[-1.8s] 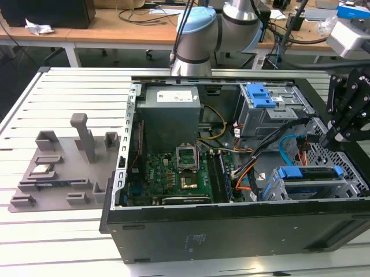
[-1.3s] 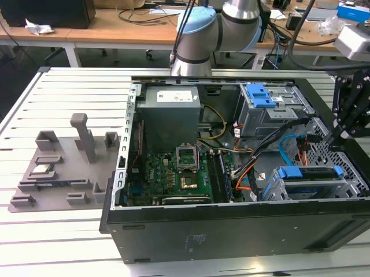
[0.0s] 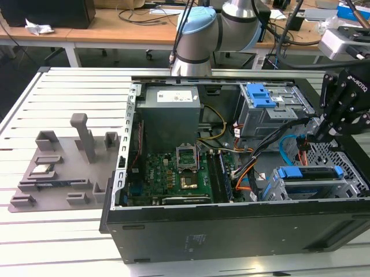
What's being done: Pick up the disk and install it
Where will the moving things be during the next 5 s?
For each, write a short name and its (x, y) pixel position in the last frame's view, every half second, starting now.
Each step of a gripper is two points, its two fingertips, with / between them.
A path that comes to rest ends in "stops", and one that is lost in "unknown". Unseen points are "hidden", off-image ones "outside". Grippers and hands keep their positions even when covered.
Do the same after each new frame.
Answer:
black SATA power connector: (312, 139) (312, 139) (312, 139) (312, 139) (312, 139) (313, 142) (316, 149) (319, 156) (321, 163) (322, 165) (322, 166)
gripper: (315, 138)/(317, 141) (313, 134)/(319, 145) (307, 133)/(314, 143) (305, 136)/(312, 146) (306, 138)/(310, 144) (308, 140)/(310, 143) (316, 155)/(318, 158) (318, 158)/(320, 161) (316, 161)/(318, 164) (317, 164)/(319, 168) (317, 165)/(319, 168)

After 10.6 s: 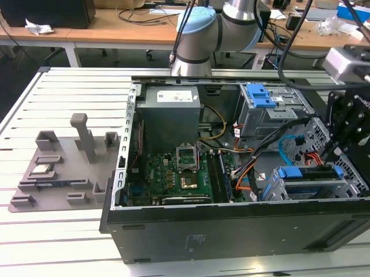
blue SATA data cable plug: (299, 140) (299, 140) (299, 140) (299, 140) (299, 140) (298, 140) (298, 140) (297, 140) (297, 140) (296, 139) (299, 149)
gripper: (318, 158)/(322, 165) (330, 147)/(330, 148) (330, 147)/(330, 147) (329, 145)/(332, 149) (317, 139)/(321, 145) (298, 132)/(301, 138) (288, 135)/(291, 141) (286, 139)/(290, 145) (287, 141)/(289, 143) (287, 141)/(289, 144) (293, 155)/(294, 158)

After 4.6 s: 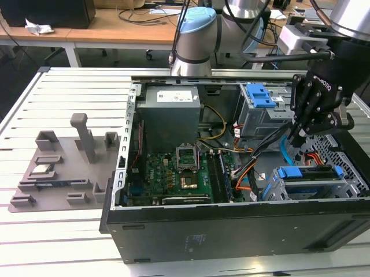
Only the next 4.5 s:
blue SATA data cable plug: (296, 139) (299, 151) (302, 159) (304, 161) (306, 162) (308, 164) (309, 166) stops
gripper: (288, 142)/(289, 144) (293, 156)/(294, 159) (296, 161)/(297, 163) (301, 164)/(303, 167) (303, 165)/(305, 168) (304, 165)/(306, 168) (303, 165)/(305, 168) (302, 166)/(304, 169) (302, 162)/(307, 169) (308, 157)/(308, 158)

